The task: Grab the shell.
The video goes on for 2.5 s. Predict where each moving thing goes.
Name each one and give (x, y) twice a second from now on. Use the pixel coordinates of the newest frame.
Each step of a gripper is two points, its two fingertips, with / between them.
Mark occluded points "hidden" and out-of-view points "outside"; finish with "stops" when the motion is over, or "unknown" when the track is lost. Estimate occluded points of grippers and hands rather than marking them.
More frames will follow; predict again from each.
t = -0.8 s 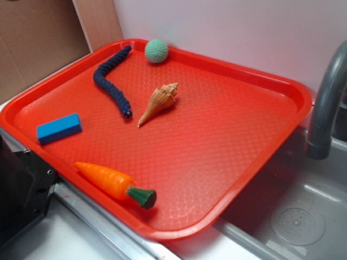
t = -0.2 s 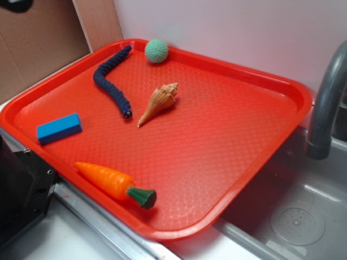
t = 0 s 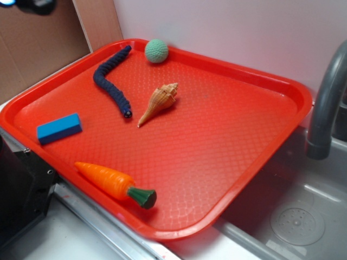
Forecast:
tan spiral seashell: (160, 102) (160, 102) (160, 102) (160, 102) (155, 103) (143, 82)
robot's right gripper: (15, 8)/(46, 14) (84, 42)/(121, 48) (130, 68)/(166, 77) (149, 91)/(180, 103) (153, 98)/(175, 106) (142, 81)/(165, 88)

